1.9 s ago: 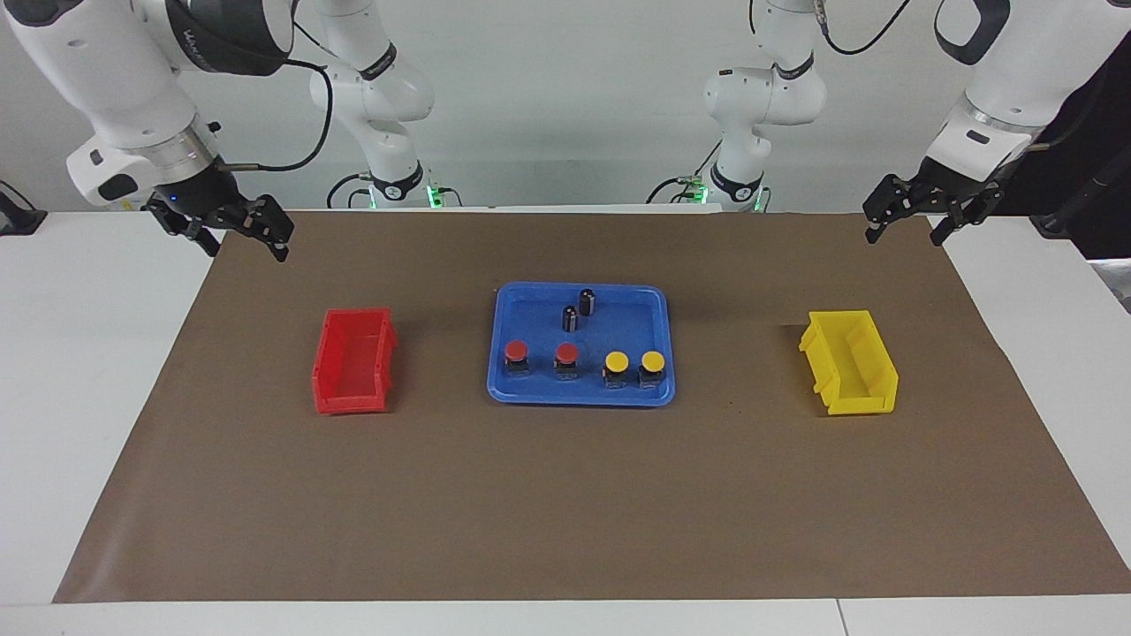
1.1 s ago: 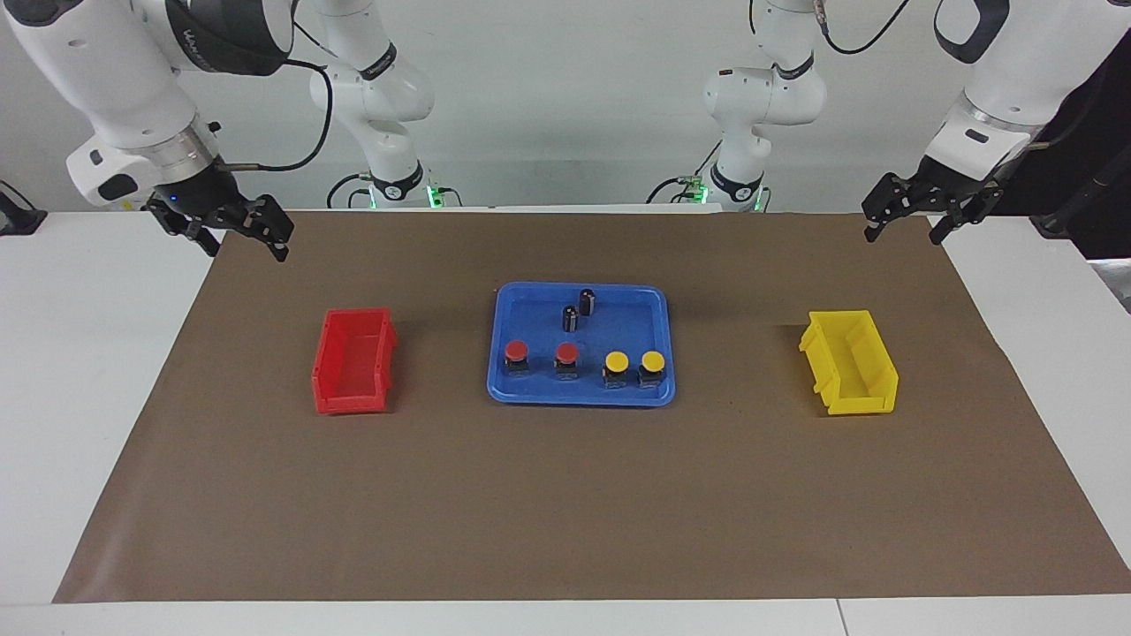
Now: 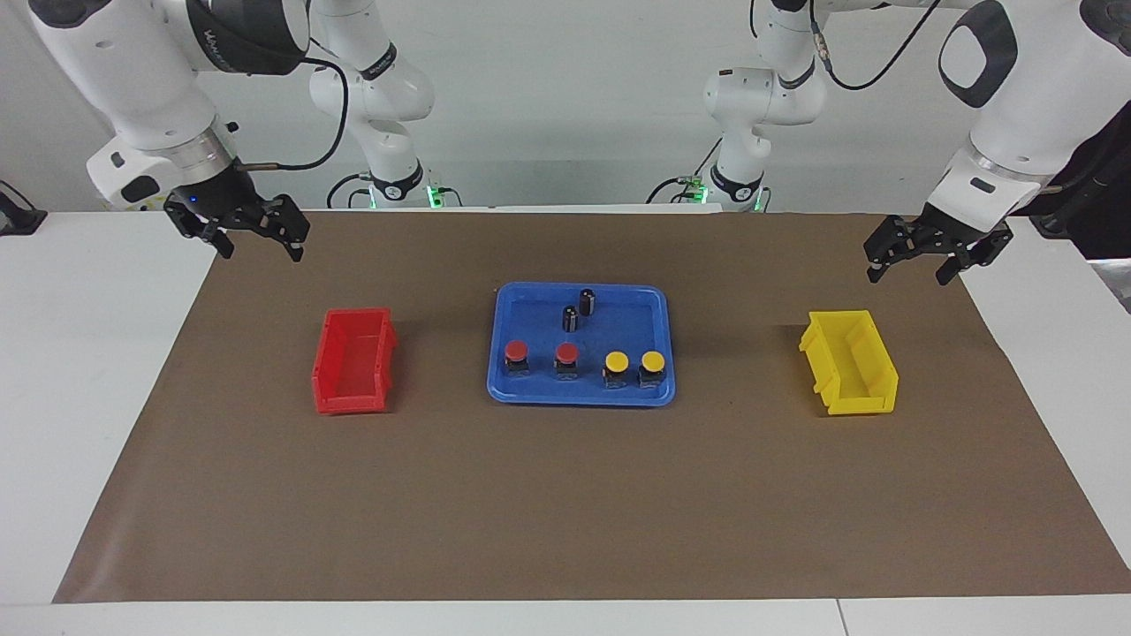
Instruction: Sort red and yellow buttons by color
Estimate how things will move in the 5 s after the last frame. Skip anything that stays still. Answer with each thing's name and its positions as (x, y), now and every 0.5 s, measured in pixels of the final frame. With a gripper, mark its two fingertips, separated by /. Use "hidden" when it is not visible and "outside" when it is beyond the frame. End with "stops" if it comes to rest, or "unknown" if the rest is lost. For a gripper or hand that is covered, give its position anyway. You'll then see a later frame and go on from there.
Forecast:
red push button: (516, 359) (516, 359) (516, 359) (516, 359) (516, 358) (515, 356) (428, 326) (347, 317) (336, 323) (347, 330) (357, 337)
robot's left gripper: (878, 277)/(942, 279) (878, 275)/(941, 277) (879, 273)/(941, 274) (879, 273)/(941, 274) (878, 273)/(940, 274) (875, 276)/(937, 277) (838, 294)/(898, 291) (667, 329)/(719, 324) (643, 350)/(688, 346) (635, 370)/(674, 366) (642, 373)/(663, 370)
robot's right gripper: (236, 254)/(300, 256) (416, 317)/(477, 319) (498, 362)/(548, 363) (496, 360)/(536, 361) (498, 357)/(532, 357) (505, 360)/(527, 360) (433, 330)/(458, 329) (312, 308)/(337, 306) (330, 328)/(354, 325) (343, 341)/(366, 339) (346, 341)/(368, 339)

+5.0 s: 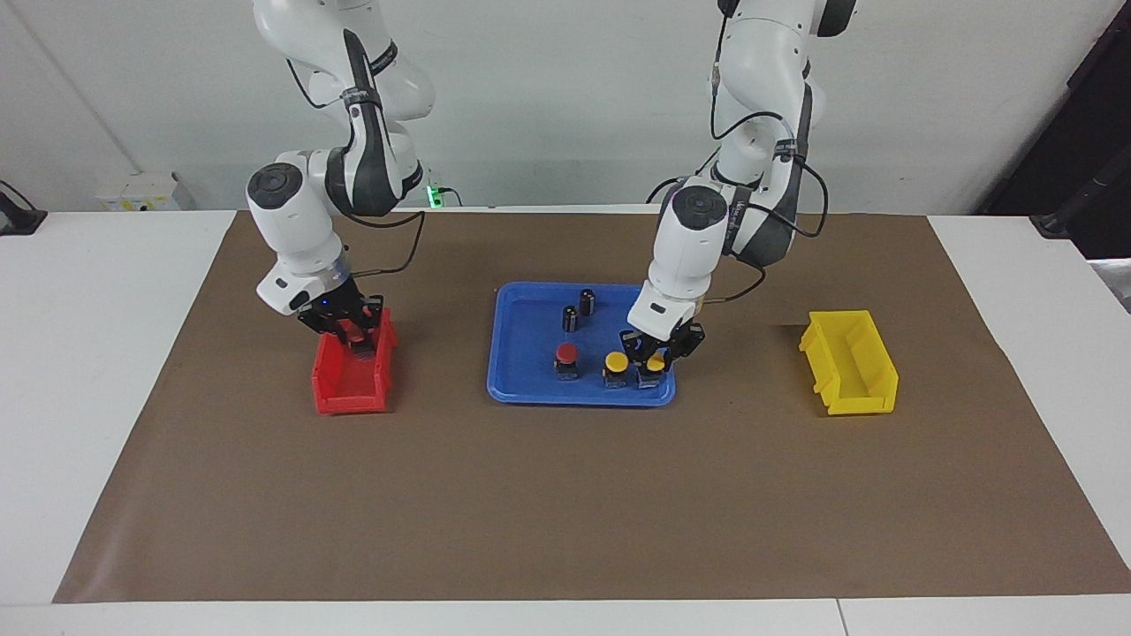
red push button: (565, 362) (565, 362) (565, 362) (565, 362) (565, 362) (565, 362) (544, 354) (470, 344) (352, 354) (343, 364) (349, 369)
yellow push button: (652, 369) (735, 362) (818, 355) (864, 345) (852, 345) stops
robot's left gripper: (642, 373)/(663, 370) (688, 344)/(711, 340) (822, 352)/(846, 350) (863, 346)/(886, 344) (850, 346)/(871, 345) (840, 349)/(861, 348) (838, 349)/(858, 348) (834, 349)/(865, 347) (854, 333)/(904, 332) (720, 322)/(772, 319) (619, 355)/(668, 349)
robot's right gripper: (346, 341)/(368, 339) (335, 337)/(366, 333) (352, 327)/(389, 323) (511, 332)/(549, 331) (550, 362)/(587, 362) (550, 362)/(584, 362) (551, 358)/(573, 358) (439, 330)/(465, 330) (327, 350)/(353, 349) (328, 365)/(352, 363) (334, 368)/(357, 366)

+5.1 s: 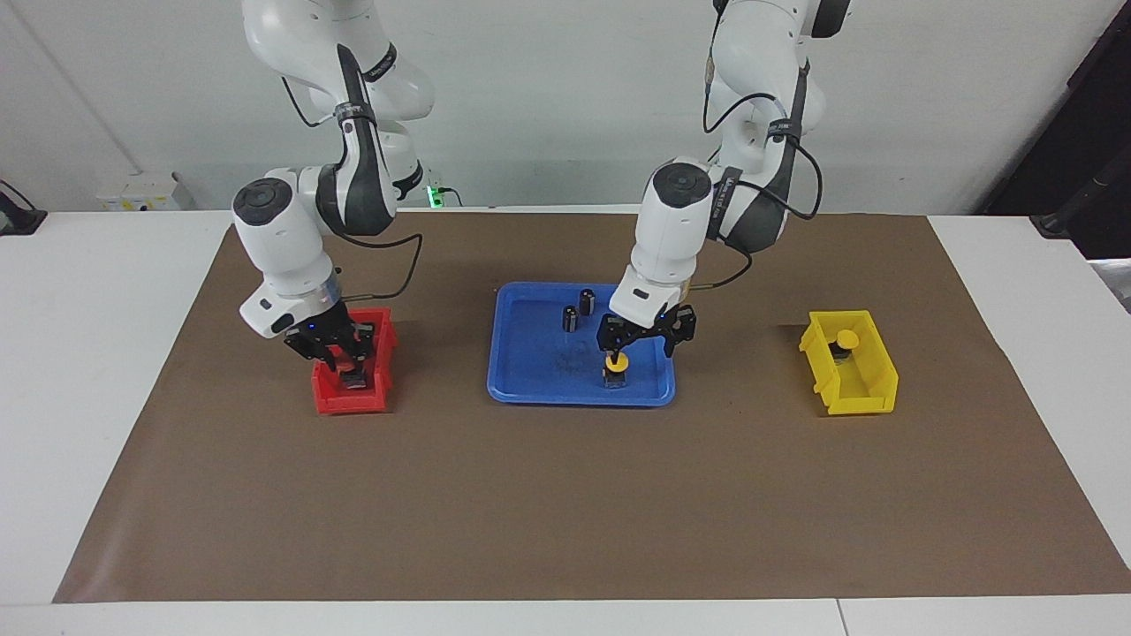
yellow push button: (615, 369) (615, 369) (619, 367) (666, 366) (768, 370) (857, 373) (878, 375) (862, 375) stops
robot's left gripper: (616, 361)/(665, 355) (597, 373)/(644, 367) (606, 377)/(626, 374) (641, 365)/(662, 360) (776, 372)/(799, 369) (858, 375)/(881, 372) (880, 380)/(902, 377) (862, 377)/(883, 375) (850, 384)/(870, 382) (848, 383)/(881, 379) (861, 356)/(907, 353)
robot's right gripper: (335, 368)/(358, 367) (327, 366)/(366, 363) (294, 330)/(352, 326) (268, 267)/(330, 264) (219, 213)/(286, 213) (219, 220)/(286, 220) stops

